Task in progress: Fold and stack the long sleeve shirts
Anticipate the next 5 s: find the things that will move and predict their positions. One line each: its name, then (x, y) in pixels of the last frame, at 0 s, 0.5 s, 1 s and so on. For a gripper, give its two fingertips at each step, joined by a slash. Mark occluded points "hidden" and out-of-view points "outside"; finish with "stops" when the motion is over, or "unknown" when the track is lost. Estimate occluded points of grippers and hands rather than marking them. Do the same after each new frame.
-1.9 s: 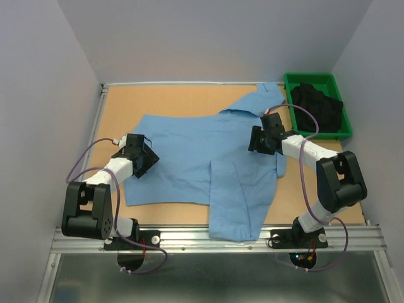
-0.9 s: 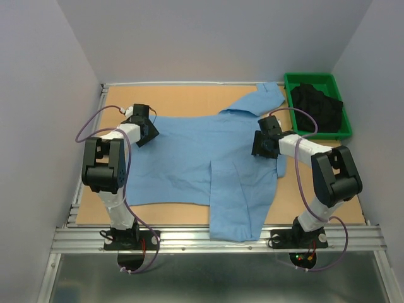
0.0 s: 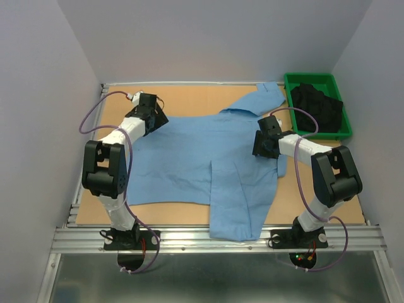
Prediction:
light blue long sleeve shirt: (211, 160) (212, 159) (209, 146) (208, 146) (208, 146) (208, 146) (208, 146) (207, 148) stops
robot's left gripper: (149, 130)/(162, 122) (154, 132)/(166, 125) (141, 122)/(153, 113) (125, 108)/(140, 95) (131, 152)/(148, 142) (132, 156)/(148, 146) (130, 154)/(147, 145) (124, 157)/(141, 146) (125, 161)/(142, 149) (127, 177)/(142, 163) (131, 171)/(144, 159)
robot's right gripper: (257, 154)/(268, 156) (257, 153)/(268, 155) (253, 135)/(264, 137) (232, 132)/(243, 131) (225, 151)/(235, 150) (225, 152)/(228, 151) (214, 165)/(214, 165) (192, 217)/(192, 217) (190, 216)/(201, 209) (233, 162)/(252, 162) (252, 164)/(262, 165)

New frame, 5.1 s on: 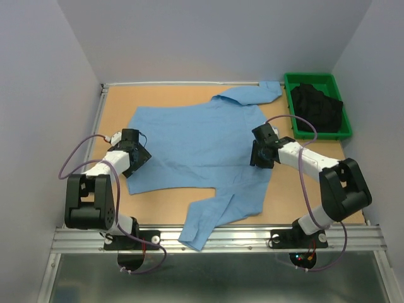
light blue long sleeve shirt: (206, 151) (207, 143) (207, 143) (207, 143) (207, 143) (207, 143) (207, 143) (208, 143) (208, 142) (209, 139) (209, 138)
robot's left gripper: (132, 172)/(145, 160) (131, 157)/(144, 146) (125, 177)/(136, 165) (129, 180)/(135, 172) (134, 173)/(134, 173) (134, 167)/(134, 167) (133, 167)/(133, 167) (128, 165)/(128, 165) (124, 163)/(124, 163) (125, 153)/(125, 153) (129, 148)/(129, 148)
robot's right gripper: (254, 164)/(262, 166) (258, 156)/(267, 158) (256, 145)/(274, 152) (257, 155)/(275, 161) (260, 162)/(276, 169) (258, 175)/(269, 180) (252, 173)/(258, 176) (259, 178)/(259, 178) (262, 167)/(262, 167) (260, 158)/(260, 158) (258, 152)/(258, 152)

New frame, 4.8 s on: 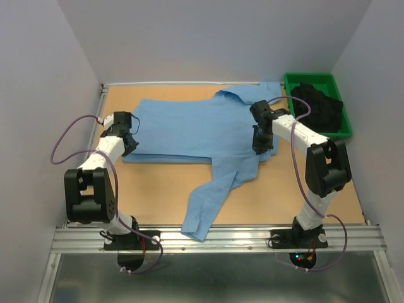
robot's left gripper: (128, 151)/(128, 151) (128, 148)/(133, 145) (121, 144)/(136, 133) (132, 153)/(144, 145) (135, 161)/(145, 153) (145, 151)/(158, 142) (195, 152)/(197, 151) (205, 158)/(206, 158) (196, 164)/(197, 163) (172, 163)/(173, 163) (163, 158)/(164, 158)
robot's right gripper: (259, 154)/(259, 154) (261, 152)/(261, 152) (260, 139)/(270, 140) (268, 150)/(271, 151) (275, 160)/(276, 161) (273, 154)/(275, 155) (266, 156)/(267, 157) (264, 162)/(265, 163) stops

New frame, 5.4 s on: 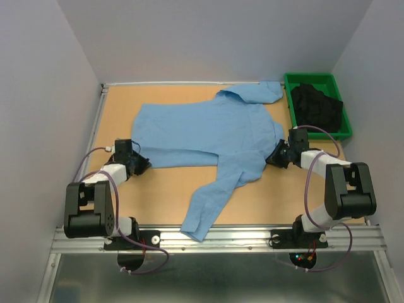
light blue long sleeve shirt: (210, 141) (211, 142) (211, 142) (211, 142) (211, 142) (212, 140) (212, 135) (211, 131) stops
robot's left gripper: (149, 165)/(149, 164) (123, 166)/(129, 157) (157, 153)/(175, 149) (152, 155)/(171, 150) (150, 154)/(169, 150) (148, 153)/(167, 148) (141, 153)/(161, 147) (140, 157)/(159, 149) (142, 160)/(161, 153) (143, 161)/(162, 153) (146, 157)/(164, 149)
robot's right gripper: (267, 161)/(268, 162) (274, 162)/(277, 165) (254, 158)/(267, 160) (214, 197)/(223, 187) (208, 213)/(214, 202) (213, 202)/(213, 202) (208, 155)/(208, 155) (203, 119)/(203, 119) (200, 106)/(200, 106) (206, 104)/(206, 104) (199, 119)/(199, 119)

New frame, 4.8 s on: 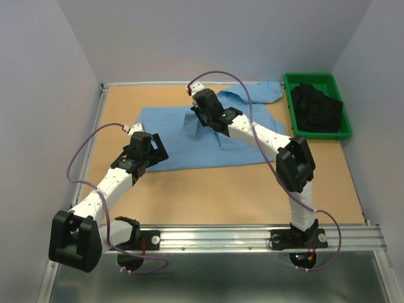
robot's left gripper: (146, 160)/(164, 153) (144, 154)/(161, 146) (147, 157)/(163, 148) (156, 160)/(170, 150) (165, 155)/(175, 147) (173, 151)/(176, 149) (167, 149)/(167, 149) (155, 151)/(155, 151) (148, 153)/(148, 153) (147, 149)/(151, 148) (140, 148)/(158, 141)
robot's right gripper: (205, 114)/(205, 114) (190, 132)/(190, 132) (187, 143)/(193, 144) (202, 135)/(218, 136) (243, 136)/(260, 140) (252, 145)/(269, 150) (254, 149)/(271, 155) (257, 149)/(273, 155) (258, 150)/(275, 156) (259, 151)/(276, 157) (262, 145)/(278, 152)

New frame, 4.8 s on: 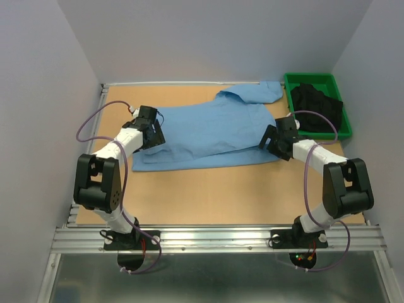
robot's left gripper: (140, 149)/(158, 144) (142, 150)/(160, 142) (147, 157)/(165, 149) (137, 162)/(149, 151) (140, 166)/(151, 156) (139, 166)/(150, 156) (140, 166)/(150, 156) (140, 166)/(151, 156) (141, 166)/(151, 156) (140, 167)/(152, 156) (150, 141)/(162, 132)
robot's right gripper: (261, 147)/(278, 155) (259, 146)/(270, 150) (260, 142)/(270, 143) (263, 142)/(273, 140) (263, 145)/(272, 142) (262, 145)/(271, 142) (264, 147)/(268, 145) (268, 146)/(268, 146) (274, 142)/(274, 142) (270, 137)/(282, 139) (234, 119)/(245, 124)

